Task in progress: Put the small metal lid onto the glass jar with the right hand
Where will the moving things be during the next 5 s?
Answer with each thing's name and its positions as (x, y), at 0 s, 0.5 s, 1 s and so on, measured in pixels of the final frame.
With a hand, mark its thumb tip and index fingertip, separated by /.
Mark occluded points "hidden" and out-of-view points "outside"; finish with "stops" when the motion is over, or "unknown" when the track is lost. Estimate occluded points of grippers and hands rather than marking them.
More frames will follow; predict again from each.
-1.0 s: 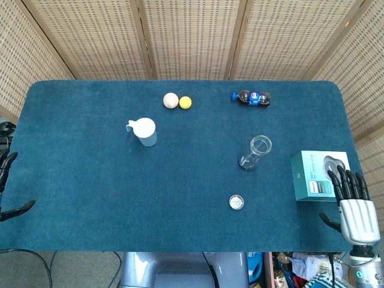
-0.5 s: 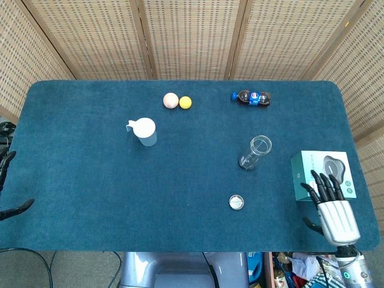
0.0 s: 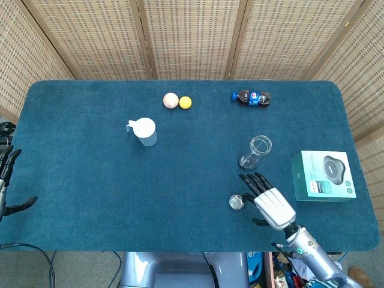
small round metal lid: (236, 202) (236, 202) (236, 202) (236, 202) (235, 203) (231, 202) (239, 170) (256, 142) (260, 142) stops
left robot hand: (37, 197)/(20, 150) (39, 197)/(24, 149) (40, 197)/(26, 150) (40, 196)/(25, 149) (40, 196)/(25, 148) (40, 196)/(26, 149) (41, 197)/(28, 149) (42, 196)/(29, 148) (40, 195)/(27, 147) stops
right robot hand: (253, 220)/(244, 200) (236, 208)/(230, 194) (236, 207)/(231, 195) (236, 207)/(232, 196) (235, 207)/(232, 197) (232, 204)/(228, 196) (240, 173)/(238, 165) (258, 143)/(256, 136) (262, 143)/(261, 136) (265, 145)/(263, 134) (266, 150)/(258, 119)

